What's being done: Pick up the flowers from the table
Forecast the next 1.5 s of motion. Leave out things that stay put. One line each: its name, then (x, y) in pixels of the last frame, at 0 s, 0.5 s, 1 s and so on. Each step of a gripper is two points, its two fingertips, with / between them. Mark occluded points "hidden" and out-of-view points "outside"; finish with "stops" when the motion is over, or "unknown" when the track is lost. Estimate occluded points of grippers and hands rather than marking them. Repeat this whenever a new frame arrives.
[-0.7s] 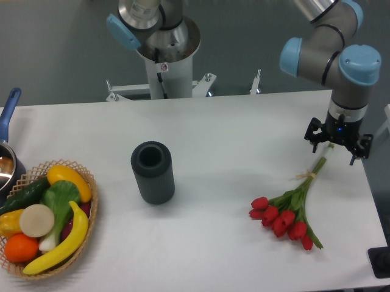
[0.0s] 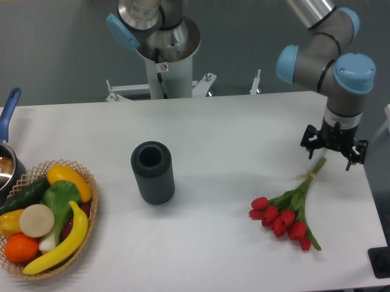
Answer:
robot gripper: (310, 158)/(347, 170) (298, 173)/(334, 184) (298, 179)/(324, 187) (302, 182)/(316, 186)

